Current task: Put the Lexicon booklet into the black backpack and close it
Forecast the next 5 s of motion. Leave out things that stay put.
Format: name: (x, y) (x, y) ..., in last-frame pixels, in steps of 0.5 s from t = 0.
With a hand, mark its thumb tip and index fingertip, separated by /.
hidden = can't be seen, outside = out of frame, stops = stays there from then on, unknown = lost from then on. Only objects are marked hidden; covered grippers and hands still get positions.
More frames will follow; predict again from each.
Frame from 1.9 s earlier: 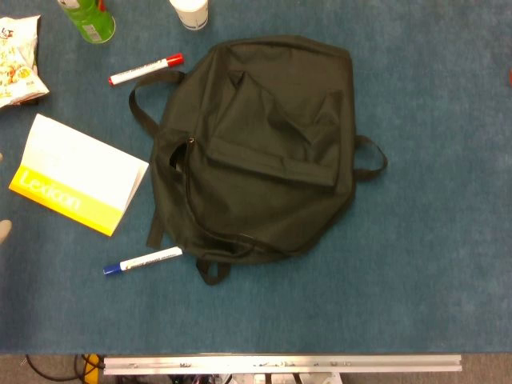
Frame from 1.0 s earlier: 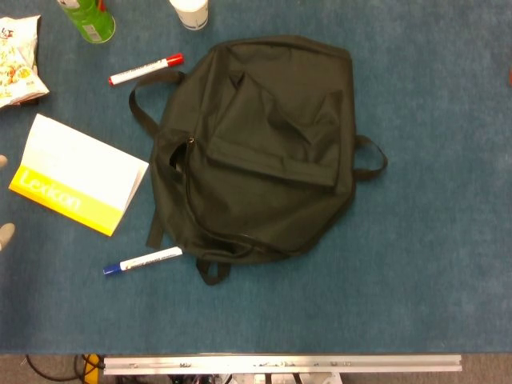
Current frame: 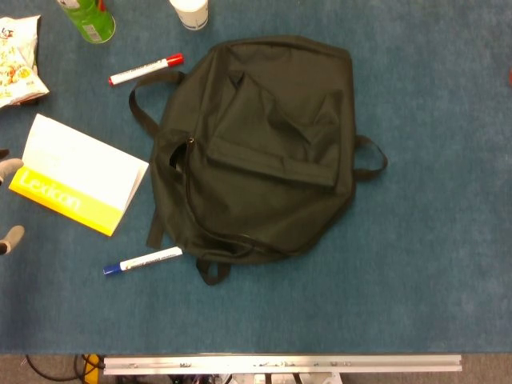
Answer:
white and yellow Lexicon booklet: (78, 174) (78, 174) (78, 174) (78, 174) (79, 175) (81, 172) (82, 171) (82, 171) (84, 171) (90, 154) (96, 138)
left robot hand: (21, 229)/(21, 163) (46, 233)/(58, 172) (57, 226)/(78, 172) (60, 217)/(82, 171) (66, 212)/(88, 172) (67, 210)/(90, 169) (65, 211)/(89, 168) (61, 214)/(86, 171) (70, 210)/(95, 168) (86, 196)/(106, 152) (93, 176)/(109, 145)

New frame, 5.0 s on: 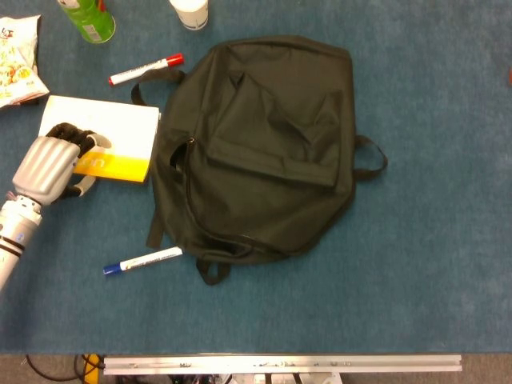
white and yellow Lexicon booklet: (96, 138) (95, 129) (93, 126) (87, 124) (78, 126) (66, 129) (51, 141) (48, 146) (49, 147) (47, 144) (43, 148)
left robot hand: (93, 176)/(109, 145) (94, 160)/(106, 147) (94, 151)/(102, 144) (88, 140)/(95, 133) (71, 136)/(78, 128) (49, 144)/(56, 136) (34, 158)/(41, 150) (31, 164)/(39, 156) (32, 164)/(40, 156) (30, 160)/(38, 152) (24, 166)/(33, 158)
right robot hand: outside outside outside outside outside (435, 230)/(424, 182) (346, 258)/(321, 210) (290, 261)/(263, 217) (263, 260)/(238, 218) (272, 226)/(253, 199) (295, 181)/(284, 165)

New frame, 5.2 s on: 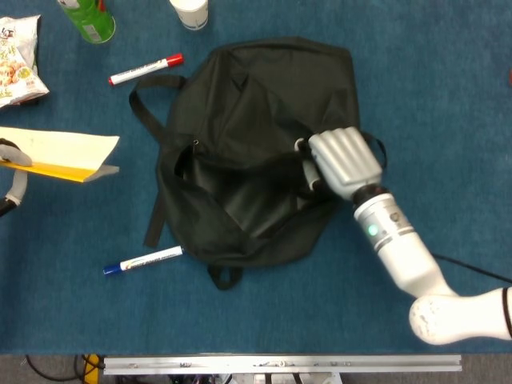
white and yellow Lexicon booklet: (41, 152) (67, 162) (127, 168) (183, 174) (221, 177) (240, 169) (229, 148) (228, 143) (252, 157) (254, 153) (245, 149)
black backpack: (256, 152) (258, 153) (258, 153) (258, 153) (258, 153) (258, 152) (254, 148) (249, 142) stops
left robot hand: (22, 171)/(30, 163) (43, 180)/(52, 172) (108, 186)/(117, 179) (169, 188)/(179, 182) (206, 188)/(215, 181) (227, 176)/(236, 168) (224, 158)/(232, 150) (229, 160)/(237, 153) (254, 170)/(264, 164) (260, 165)/(270, 159) (246, 165)/(255, 152)
right robot hand: (306, 162)/(298, 149) (318, 122)/(311, 106) (307, 108)/(301, 92) (298, 98)/(292, 82) (292, 94)/(285, 79) (288, 94)/(282, 78) (285, 93)/(280, 76) (279, 94)/(273, 77) (274, 101)/(268, 84) (278, 104)/(271, 87) (280, 106)/(273, 89)

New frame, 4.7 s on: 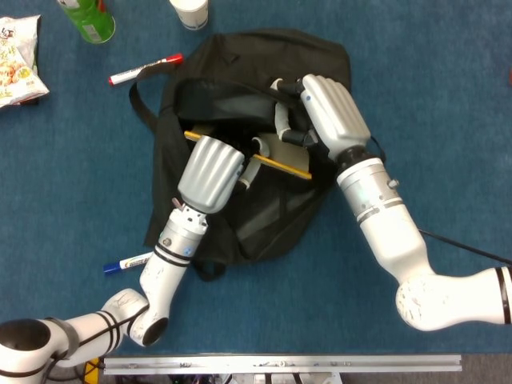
white and yellow Lexicon booklet: (250, 149) (242, 149) (255, 148) (266, 148) (264, 156) (252, 169) (256, 164) (257, 163) (256, 165) (254, 167) (252, 168)
left robot hand: (257, 161)/(266, 154) (239, 167)/(247, 150) (251, 173)/(257, 158) (261, 181)/(267, 158) (256, 195)/(270, 133) (227, 202)/(249, 136) (233, 192)/(244, 130) (230, 183)/(236, 124) (212, 186)/(224, 124) (164, 189)/(176, 116) (106, 182)/(106, 94)
right robot hand: (280, 105)/(273, 88) (281, 107)/(274, 90) (279, 109)/(272, 91) (279, 109)/(272, 91) (284, 108)/(277, 90) (286, 115)/(279, 98) (284, 120)/(277, 103) (286, 120)/(279, 103) (291, 117)/(284, 101) (290, 124)/(283, 108) (266, 173)/(258, 158)

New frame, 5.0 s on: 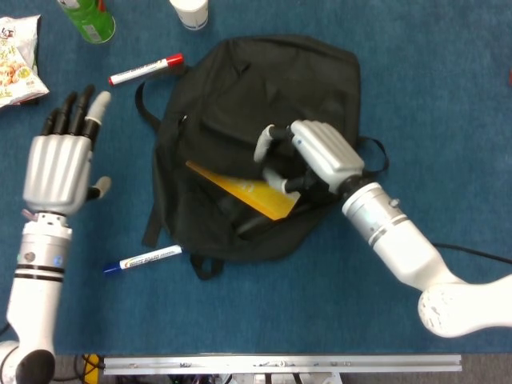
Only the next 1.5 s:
left robot hand: (106, 182)/(106, 94) (78, 173)/(72, 84) (57, 181)/(45, 93) (6, 196)/(0, 112)
right robot hand: (266, 173)/(258, 158) (290, 182)/(278, 90) (411, 154)/(402, 111) outside

